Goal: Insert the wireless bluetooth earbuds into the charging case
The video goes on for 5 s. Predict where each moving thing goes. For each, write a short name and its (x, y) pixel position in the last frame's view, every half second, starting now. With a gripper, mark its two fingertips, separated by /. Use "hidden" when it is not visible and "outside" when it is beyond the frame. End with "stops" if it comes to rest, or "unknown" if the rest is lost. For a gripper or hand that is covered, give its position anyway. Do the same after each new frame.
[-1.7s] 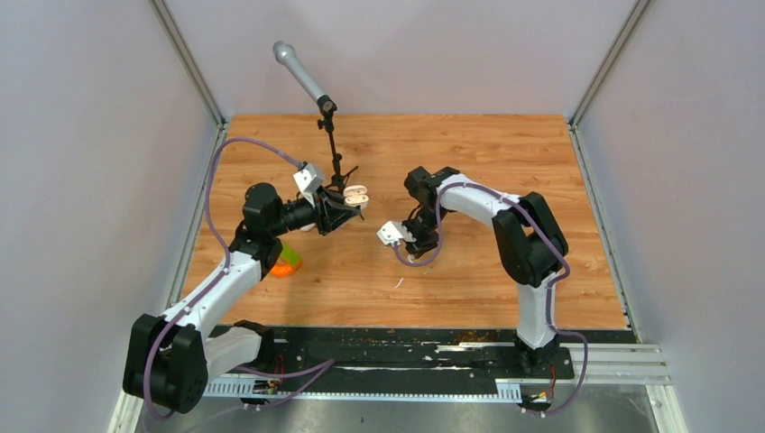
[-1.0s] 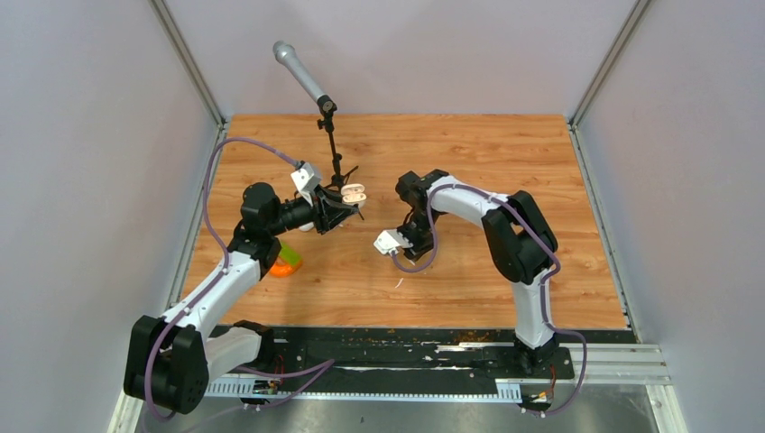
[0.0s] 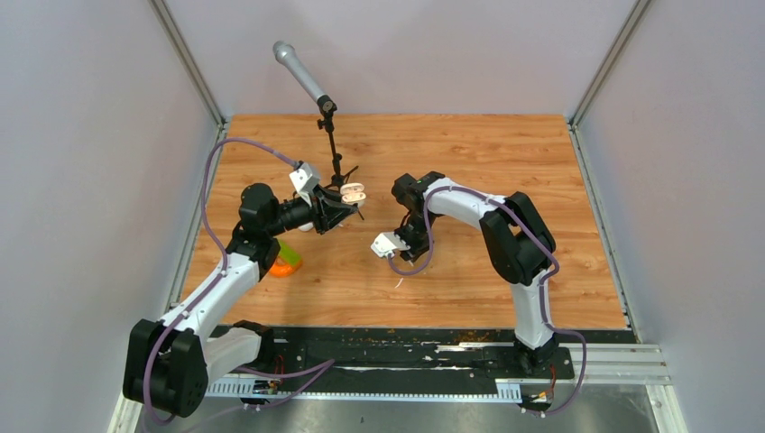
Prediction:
white earbud charging case: (353, 193) (353, 193) (353, 193) (355, 196) (349, 203) (342, 208) (339, 207) (339, 207) (339, 207) (340, 204) (341, 200)
white wireless earbud: (411, 257) (410, 253) (402, 244) (375, 220) (366, 209) (366, 209) hidden hidden hidden hidden (409, 263)
robot's left gripper: (354, 202)/(357, 207) (354, 202)/(357, 207) (354, 201)/(358, 206) (357, 203)/(361, 208) (349, 211)/(352, 216) (340, 218)/(344, 223) (338, 215)/(342, 220) (338, 216)/(342, 222) (338, 215)/(342, 220) (338, 211)/(342, 216) (340, 208)/(343, 213)
robot's right gripper: (413, 262)/(408, 257) (412, 263)/(408, 259) (417, 246)/(415, 241) (410, 205)/(409, 203) (396, 211)/(396, 207) (377, 208)/(376, 199) (372, 219)/(369, 209) (367, 215)/(364, 205) (361, 213)/(360, 208) (385, 235)/(385, 232) (405, 258)/(407, 257)

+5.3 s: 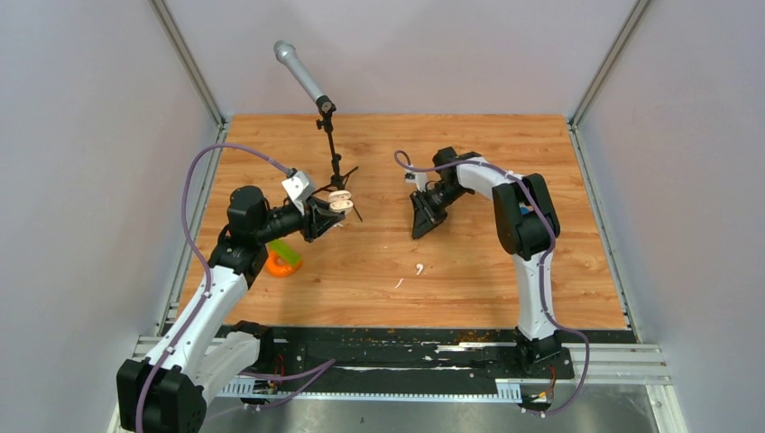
white wireless earbud: (420, 268) (420, 268) (420, 268) (420, 268) (421, 269) (422, 269) (422, 270) (422, 270) (423, 271) (430, 276) (436, 277)
robot's right gripper: (413, 238)/(415, 237) (423, 236)/(431, 231) (412, 257)/(423, 251) (415, 266)/(424, 261) (421, 267)/(428, 261) (422, 253)/(432, 247) (418, 262)/(429, 258) (419, 271)/(427, 267) (421, 271)/(426, 268) (426, 272)/(434, 268) (434, 278)/(441, 273)

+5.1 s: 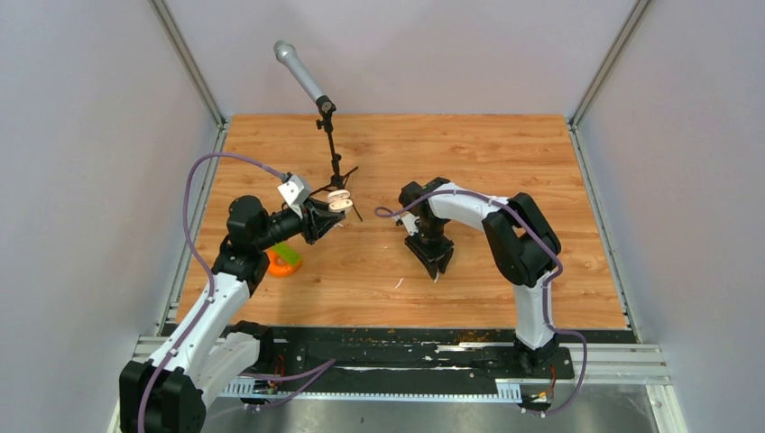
white earbud charging case: (339, 200) (339, 200) (339, 200) (340, 199) (341, 199) (341, 199) (345, 201) (354, 202) (361, 198) stops
white wireless earbud: (436, 278) (437, 277) (439, 276) (438, 275) (438, 274) (437, 268) (435, 260) hidden (367, 183) (358, 184) (355, 186)
robot's left gripper: (340, 208)/(344, 214) (340, 208)/(344, 214) (340, 208)/(344, 214) (340, 209)/(344, 214) (341, 208)/(345, 213) (341, 207)/(345, 212) (344, 209)/(348, 214) (357, 212)/(360, 218) (363, 205)/(365, 211) stops
robot's right gripper: (434, 277)/(441, 272) (432, 273)/(439, 268) (437, 278)/(443, 273) (433, 271)/(439, 266) (435, 274)/(442, 269) (437, 272)/(441, 269) (427, 238)/(431, 233) (401, 191)/(403, 184) (364, 185)/(365, 177) (355, 189)/(356, 181) (353, 188)/(354, 180)

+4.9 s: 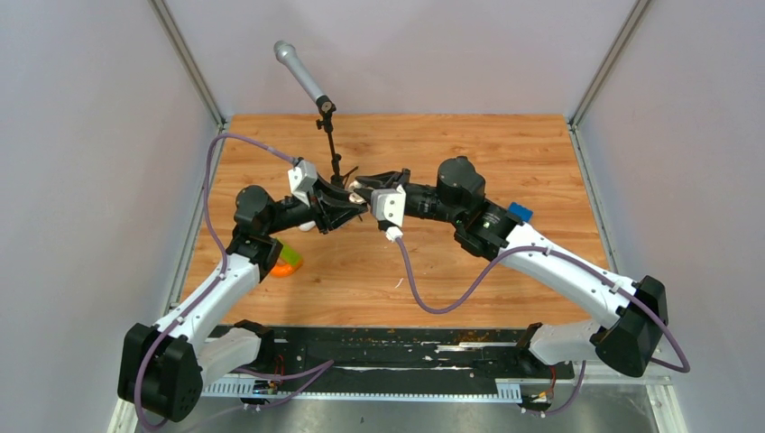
robot's right gripper: (353, 188)/(354, 180) (351, 193)/(352, 185) (350, 193)/(351, 186) (349, 189)/(350, 182) (352, 191)/(353, 175) (352, 193)/(353, 172) (372, 167)/(380, 149) (382, 161)/(391, 147) (396, 169)/(400, 162) (381, 188)/(384, 182) (369, 192)/(371, 185)

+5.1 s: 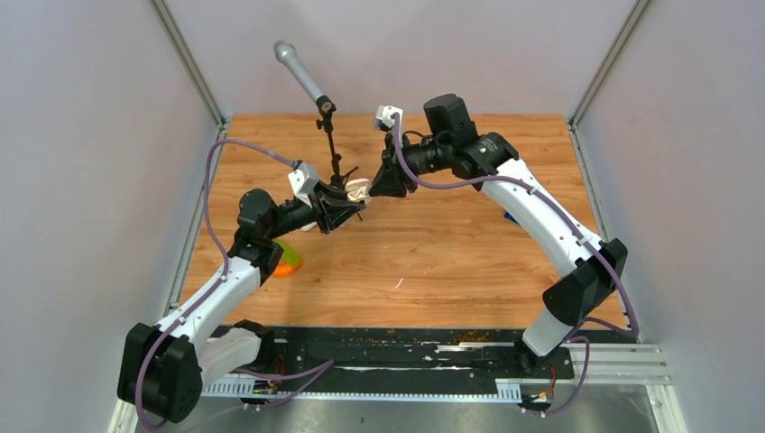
white earbud charging case: (357, 190) (356, 190) (356, 190) (356, 190) (355, 190) (353, 190) (350, 190) (329, 195) (313, 199) (308, 195) (308, 193)
white wireless earbud: (357, 193) (356, 193) (356, 193) (356, 193) (355, 194) (356, 225) (357, 269) (355, 270) (355, 270) (355, 270) hidden
robot's left gripper: (362, 198)/(365, 204) (362, 197)/(365, 203) (362, 197)/(365, 203) (362, 197)/(365, 203) (362, 198)/(365, 203) (361, 198)/(365, 203) (352, 198)/(356, 203) (329, 202)/(334, 208) (314, 206)/(320, 211) (310, 203)/(316, 207) (310, 200)/(316, 204)
robot's right gripper: (369, 193)/(371, 186) (368, 194)/(369, 184) (365, 196)/(366, 185) (360, 197)/(362, 188) (361, 192)/(361, 189) (359, 191)/(359, 189) (405, 173)/(407, 169) (387, 232)/(386, 224) (361, 265)/(353, 254) (357, 269)/(348, 260) (357, 275)/(349, 267)

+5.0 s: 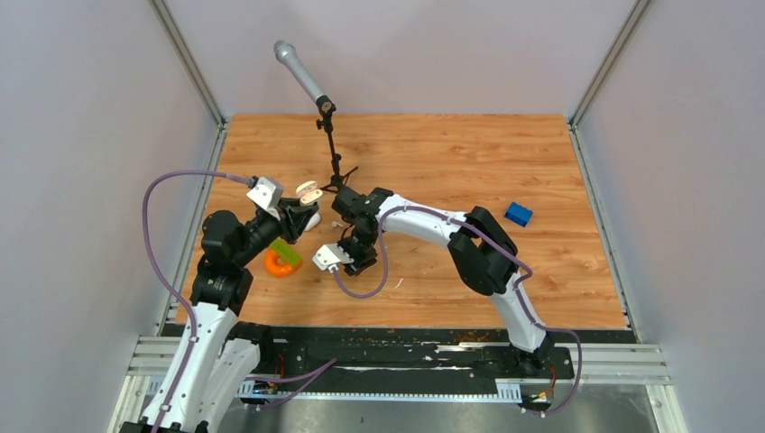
white earbud charging case: (308, 193) (310, 194) (310, 194) (310, 195) (321, 191) (332, 187) (343, 183) (342, 171) (341, 189) stops
white wireless earbud: hidden hidden hidden hidden hidden hidden (357, 155) (335, 151) (396, 204) (412, 235) (420, 249)
robot's left gripper: (310, 200)/(316, 205) (311, 201)/(317, 205) (311, 202)/(317, 205) (312, 202)/(317, 206) (315, 203)/(320, 207) (326, 189)/(331, 193) (345, 190)/(348, 195) (345, 178)/(348, 183) (342, 200)/(345, 205) stops
robot's right gripper: (356, 275)/(348, 267) (357, 277)/(350, 270) (356, 279)/(350, 272) (354, 276)/(351, 273) (357, 270)/(355, 267) (372, 214)/(371, 210) (353, 149)/(353, 146) (332, 139)/(332, 137) (396, 197)/(397, 196) (415, 225)/(418, 225) (429, 218)/(436, 216)

